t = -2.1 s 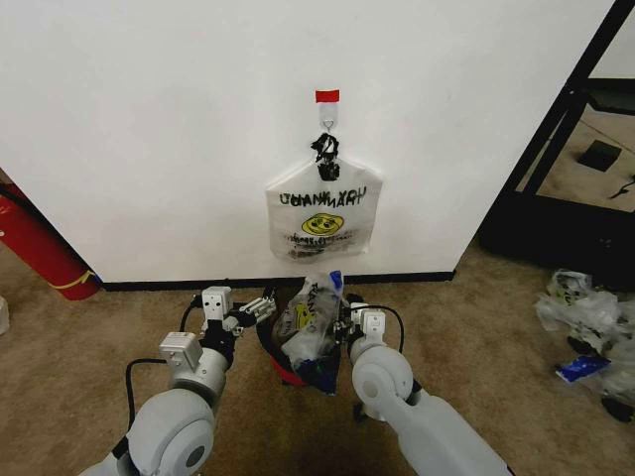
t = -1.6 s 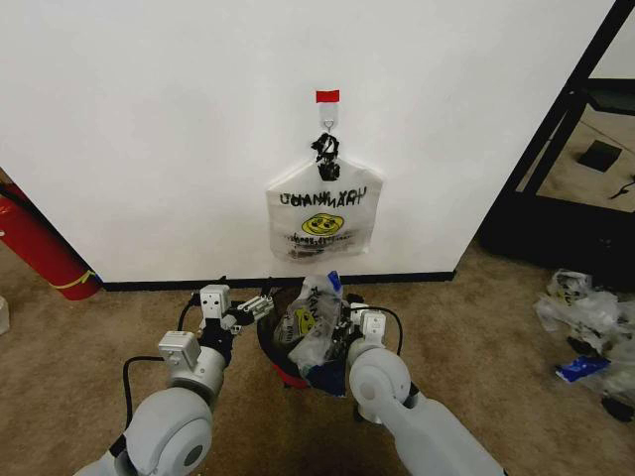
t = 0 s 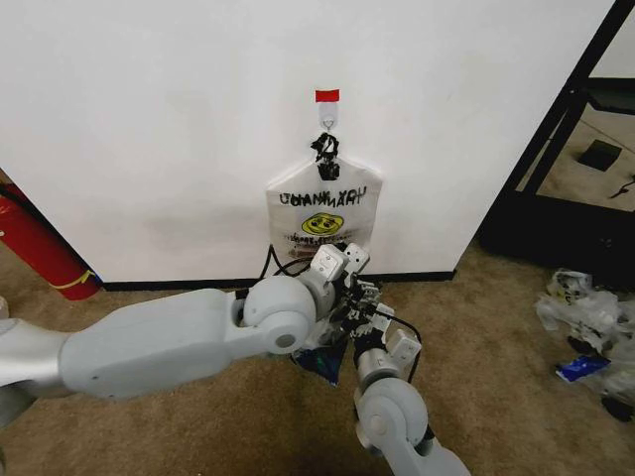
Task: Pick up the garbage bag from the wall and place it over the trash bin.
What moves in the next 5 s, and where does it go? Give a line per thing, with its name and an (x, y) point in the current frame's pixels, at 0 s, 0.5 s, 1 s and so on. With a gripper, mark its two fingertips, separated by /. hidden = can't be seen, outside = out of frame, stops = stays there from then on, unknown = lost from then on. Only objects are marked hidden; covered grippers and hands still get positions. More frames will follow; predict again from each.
translucent garbage bag with blue handles: (322, 322) (328, 320) (328, 320) (328, 315) (334, 307) (335, 299) (334, 298) (343, 301) (353, 307) stops
red trash bin with black rim: (310, 321) (317, 319) (317, 319) (317, 322) (328, 317) (333, 307) (334, 305) (344, 311) stops
robot's left gripper: (351, 259)/(378, 280) (346, 269)/(356, 277) (348, 272)/(349, 272) (323, 248)/(323, 248) (292, 243)/(292, 243) (264, 262)/(265, 262) (254, 274)/(256, 275) (253, 244)/(273, 251) (335, 277)/(369, 303) (336, 294)/(355, 311) (337, 299)/(338, 300)
robot's right gripper: (354, 302)/(353, 302) (359, 301)/(358, 301) (358, 304)/(357, 303) (360, 309)/(360, 309) (370, 310)/(369, 310) (381, 301)/(380, 301) (379, 301)/(379, 301) (388, 306)/(387, 306) stops

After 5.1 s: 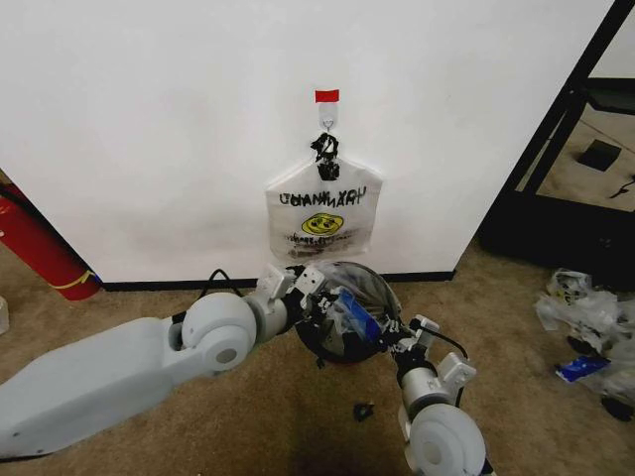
translucent garbage bag with blue handles: (352, 304) (345, 298) (348, 303) (349, 310) (352, 308) (358, 306) (367, 303) (365, 300) (363, 299) (361, 302) (359, 305)
red trash bin with black rim: (346, 313) (350, 309) (353, 308) (353, 308) (355, 307) (360, 305) (367, 301) (366, 299) (365, 299) (362, 300) (360, 302)
robot's left gripper: (335, 295)/(335, 295) (316, 321)/(316, 321) (307, 330)/(307, 330) (319, 348)/(319, 348) (309, 335)/(321, 343) (289, 326)/(324, 344) (322, 367)/(361, 371) (345, 359)/(368, 360) (353, 359)/(356, 360) (349, 364)/(349, 365) (360, 369)/(360, 369)
robot's right gripper: (388, 309)/(388, 308) (394, 306)/(394, 306) (403, 307)/(402, 307) (399, 308)/(399, 307) (399, 309)/(399, 308) (408, 306)/(408, 305) (416, 303)/(416, 303) (415, 302)/(414, 302) (412, 304)/(411, 303) (411, 305)/(410, 304) (406, 308)/(405, 307)

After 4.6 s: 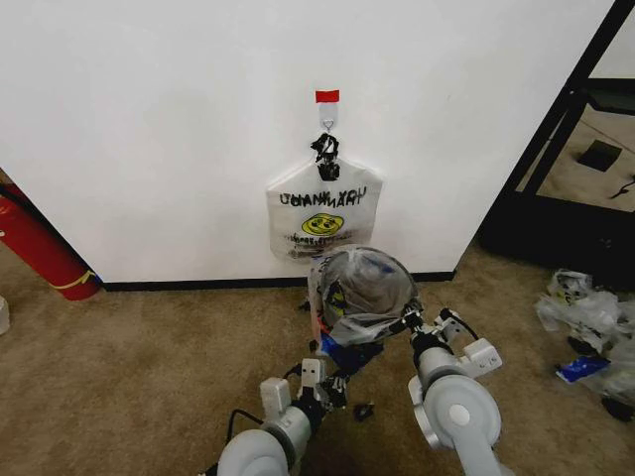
translucent garbage bag with blue handles: (360, 303) (359, 305) (359, 308) (364, 308) (368, 307) (370, 307) (371, 302) (371, 296) (365, 295) (354, 297) (339, 302)
red trash bin with black rim: (361, 300) (359, 302) (359, 303) (364, 303) (369, 303) (371, 303) (373, 299) (373, 293) (366, 292) (354, 295) (335, 303)
robot's left gripper: (350, 369)/(350, 369) (363, 371)/(363, 371) (363, 382)/(370, 383) (311, 364)/(339, 372) (287, 271)/(324, 275) (312, 281)/(337, 285) (324, 288)/(328, 289) (321, 291)/(324, 291) (313, 283)/(314, 283) (307, 282)/(308, 283) (302, 280)/(303, 281)
robot's right gripper: (409, 306)/(409, 306) (406, 307)/(405, 306) (405, 308)/(404, 307) (417, 304)/(417, 303) (413, 304)/(412, 304) (414, 305)/(413, 305) (417, 298)/(417, 297) (421, 286)/(420, 285) (427, 295)/(416, 288) (439, 302)/(410, 287) (430, 312)/(398, 301)

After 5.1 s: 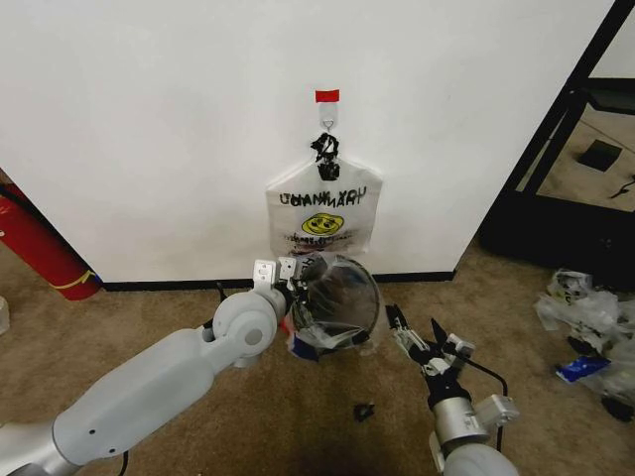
translucent garbage bag with blue handles: (336, 303) (339, 301) (341, 298) (342, 295) (344, 293) (346, 291) (349, 294) (346, 288) (350, 287) (355, 288) (357, 289)
red trash bin with black rim: (331, 304) (334, 302) (336, 300) (337, 298) (339, 295) (342, 290) (345, 290) (342, 287) (346, 288) (352, 289) (354, 290)
robot's left gripper: (302, 280)/(303, 280) (302, 276)/(302, 276) (302, 270)/(303, 270) (305, 269)/(305, 269) (300, 266)/(300, 266) (304, 262)/(304, 262) (309, 264)/(309, 264) (303, 260)/(303, 260) (314, 263)/(314, 263) stops
robot's right gripper: (430, 318)/(399, 306) (419, 329)/(400, 314) (413, 319)/(400, 305) (399, 311)/(397, 309) (400, 317)/(400, 316) (408, 311)/(408, 311) (401, 312)/(401, 312) (413, 320)/(404, 318) (369, 353)/(350, 352) (363, 352)/(347, 349) (356, 348)/(352, 346)

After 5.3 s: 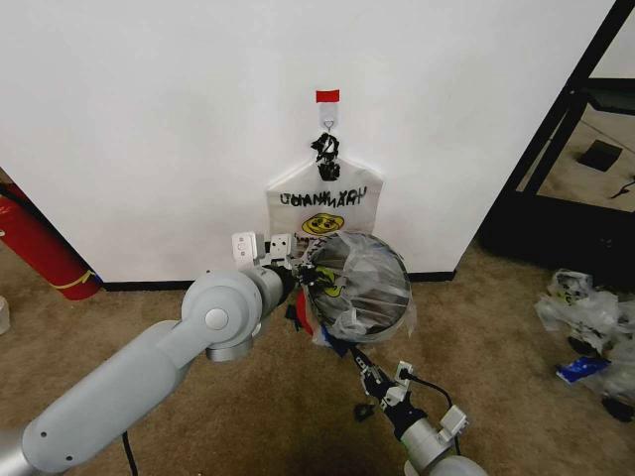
translucent garbage bag with blue handles: (357, 290) (360, 294) (364, 299) (354, 300) (352, 305) (352, 308) (352, 310) (354, 306) (358, 305) stops
red trash bin with black rim: (354, 291) (358, 293) (361, 296) (351, 296) (349, 300) (350, 304) (350, 306) (353, 303) (357, 303) stops
robot's left gripper: (313, 264)/(313, 264) (316, 268)/(316, 268) (319, 270)/(319, 270) (310, 270)/(311, 270) (307, 274)/(307, 274) (316, 282)/(317, 282) (317, 282)/(318, 282) (321, 282)/(321, 282) stops
robot's right gripper: (353, 348)/(353, 348) (359, 366)/(358, 366) (372, 376)/(372, 375) (381, 378)/(377, 378) (404, 335)/(389, 336) (368, 299)/(368, 299) (351, 297)/(351, 297) (349, 296)/(349, 296) (361, 296)/(361, 296) (353, 300)/(353, 300) (349, 299)/(349, 299)

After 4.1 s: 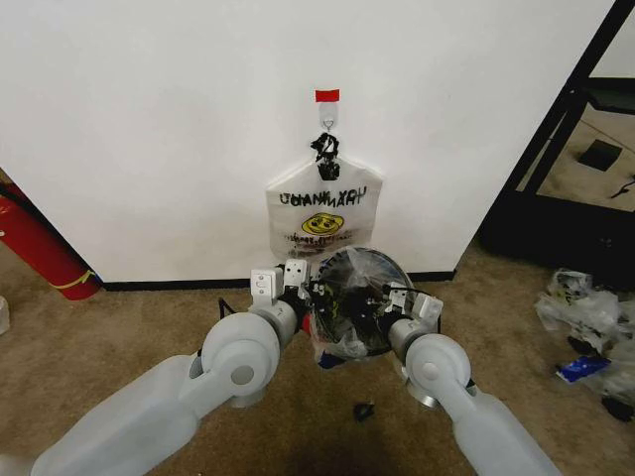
translucent garbage bag with blue handles: (359, 305) (361, 307) (362, 308) (364, 309) (365, 310) (366, 311) (367, 311) (368, 313) (369, 314) (364, 317) (354, 317)
red trash bin with black rim: (358, 303) (360, 304) (361, 305) (362, 306) (363, 307) (364, 308) (365, 308) (366, 310) (366, 311) (360, 315) (348, 316)
robot's right gripper: (362, 296)/(362, 296) (352, 298)/(351, 298) (352, 301)/(352, 301) (342, 295)/(342, 294) (344, 297)/(344, 297) (340, 296)/(340, 296) (342, 300)/(342, 300) (342, 300)/(342, 300) (345, 318)/(345, 318) (345, 300)/(344, 300) (388, 288)/(388, 288)

